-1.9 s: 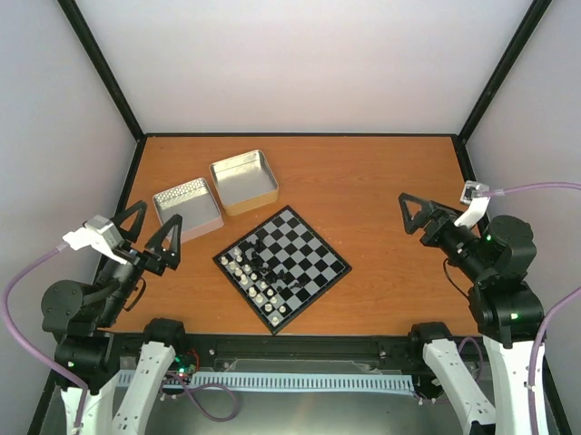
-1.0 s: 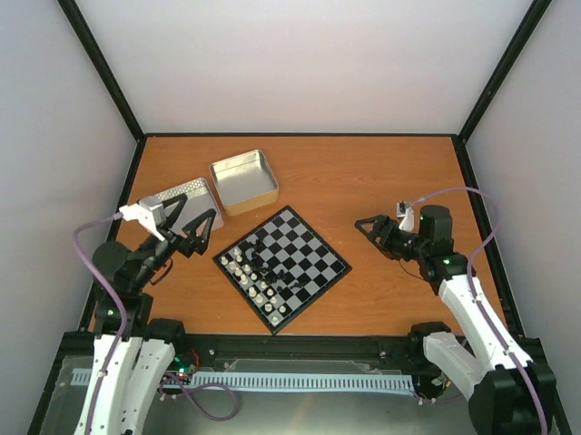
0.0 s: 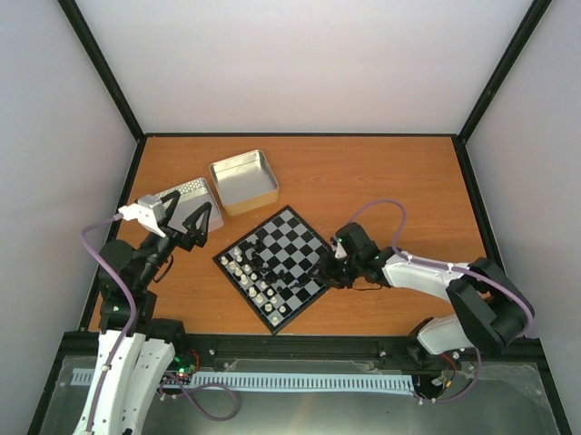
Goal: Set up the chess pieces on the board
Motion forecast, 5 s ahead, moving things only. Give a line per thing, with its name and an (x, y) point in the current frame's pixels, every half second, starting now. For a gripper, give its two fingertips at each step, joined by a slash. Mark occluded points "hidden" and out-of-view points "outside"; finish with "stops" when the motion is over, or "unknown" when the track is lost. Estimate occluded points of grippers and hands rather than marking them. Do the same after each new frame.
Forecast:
black pawn: (302, 283) (302, 283) (302, 283) (301, 283) (306, 279) (311, 265) (304, 246) (296, 234) stops
black pawn: (296, 285) (296, 285) (296, 285) (293, 285) (298, 282) (304, 268) (297, 249) (289, 237) (286, 237) stops
robot's left gripper: (176, 196)/(200, 195) (175, 196)/(200, 196) (175, 197)/(200, 196) (175, 197)/(199, 196) (175, 197)/(200, 197) (202, 203)/(222, 201) (253, 245)/(262, 236) (276, 240)/(278, 233) stops
robot's right gripper: (309, 273)/(318, 278) (302, 276)/(308, 280) (300, 277)/(304, 280) (298, 279)/(302, 281) (302, 279)/(303, 279) (311, 261)/(312, 261) (307, 237)/(307, 237) (297, 231)/(297, 231) stops

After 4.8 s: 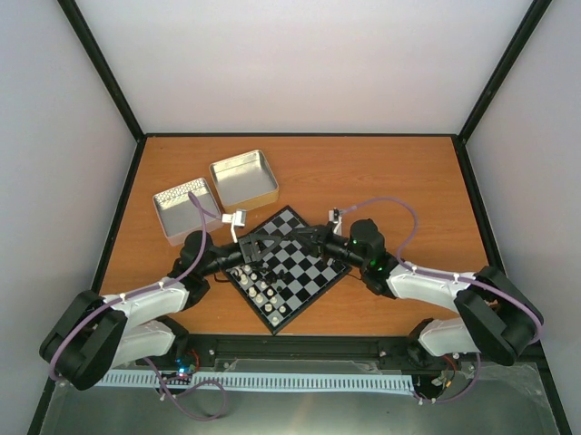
black pawn: (292, 236) hidden hidden hidden hidden hidden (278, 222) (278, 222) (278, 222) hidden hidden
robot's left gripper: (278, 236)/(279, 235) (269, 226)/(269, 226) (220, 218)/(221, 217) (212, 217)/(213, 216) (211, 217)/(212, 216) (212, 217)/(213, 217) (223, 221)/(223, 221) (252, 228)/(253, 228) (273, 224)/(274, 224) (278, 228)/(279, 228) (279, 228)/(280, 228)
robot's right gripper: (293, 231)/(293, 232) (299, 219)/(300, 219) (297, 217)/(297, 217) (270, 214)/(270, 213) (272, 217)/(273, 216) (273, 219)/(277, 215) (277, 210)/(286, 204) (315, 221)/(328, 219) (337, 236)/(350, 237) (337, 243)/(350, 244) (336, 244)/(348, 245)

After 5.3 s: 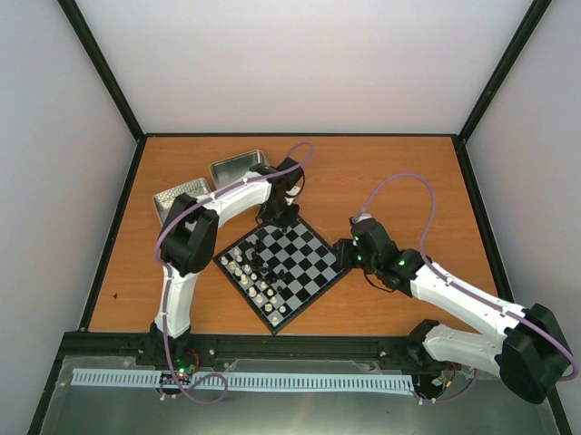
robot's left gripper: (278, 226)/(282, 226) (279, 223)/(285, 223) (259, 216)/(271, 215) (214, 207)/(234, 202) (178, 205)/(210, 194) stops
robot's right gripper: (336, 245)/(348, 246) (334, 246)/(346, 247) (322, 250)/(334, 251) (288, 262)/(299, 260) (280, 273)/(288, 270) (283, 275)/(288, 273) (287, 269)/(289, 268) (288, 239)/(289, 239) (291, 237)/(292, 236) stops

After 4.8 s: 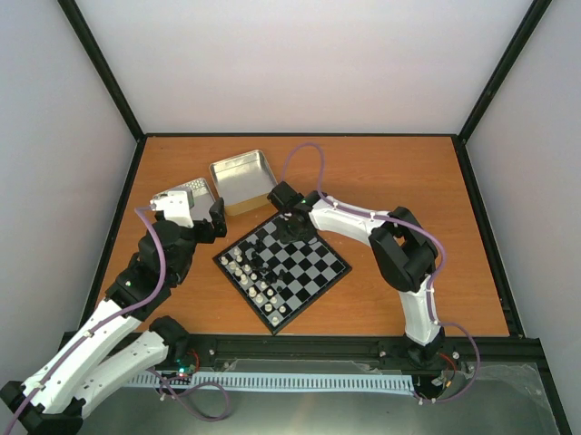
robot's left gripper: (180, 206)/(213, 195) (189, 206)/(222, 197) (241, 223)/(254, 221) (245, 248)/(256, 247) (244, 252)/(253, 251) (249, 250)/(251, 250) (257, 238)/(259, 238) (275, 189)/(276, 189) (299, 169)/(301, 168) (294, 192)/(295, 192) (292, 208)/(293, 208)
robot's right gripper: (291, 234)/(293, 234) (286, 229)/(297, 227) (303, 236)/(314, 235) (305, 243)/(316, 242) (304, 243)/(315, 242) (307, 243)/(317, 242) (321, 242)/(331, 242) (340, 245)/(350, 246) (348, 244)/(358, 245) stops

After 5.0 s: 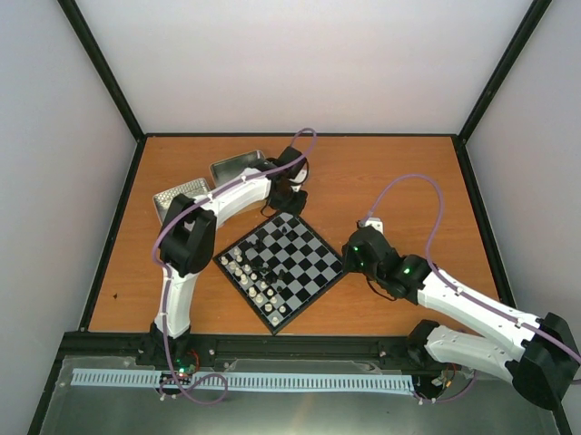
robot's left gripper: (291, 209)/(292, 209) (290, 215)/(292, 215) (286, 216)/(294, 216) (279, 195)/(292, 194) (245, 209)/(261, 208) (202, 194)/(228, 190) (203, 193)/(232, 188) (203, 192)/(232, 187) (203, 183)/(233, 179) (193, 165)/(225, 162) (186, 173)/(220, 169)
robot's right gripper: (345, 246)/(355, 247) (345, 247)/(355, 248) (345, 246)/(355, 248) (337, 251)/(347, 253) (300, 262)/(313, 261) (277, 282)/(287, 278) (276, 286)/(285, 283) (277, 287)/(283, 285) (284, 278)/(286, 278) (313, 250)/(314, 250) (303, 241)/(304, 241)

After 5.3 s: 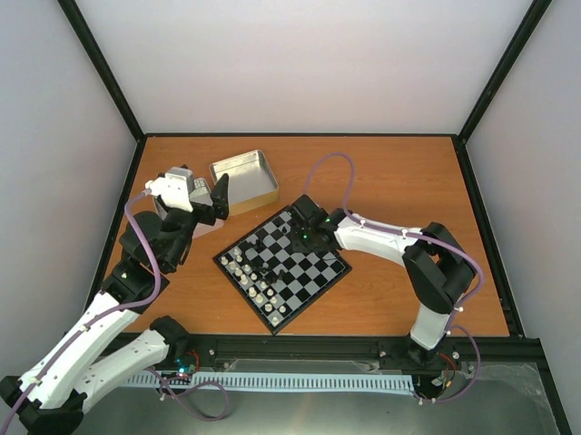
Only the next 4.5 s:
robot's left gripper: (182, 173)/(217, 170) (183, 173)/(218, 170) (183, 173)/(219, 170) (183, 173)/(219, 170) (179, 175)/(215, 170) (171, 175)/(207, 169) stops
robot's right gripper: (301, 241)/(302, 241) (300, 242)/(301, 242) (298, 240)/(303, 240) (292, 236)/(301, 235) (267, 266)/(274, 265) (270, 276)/(276, 274) (272, 278)/(274, 277) (277, 266)/(278, 265) (314, 249)/(315, 249) (313, 253)/(313, 253)

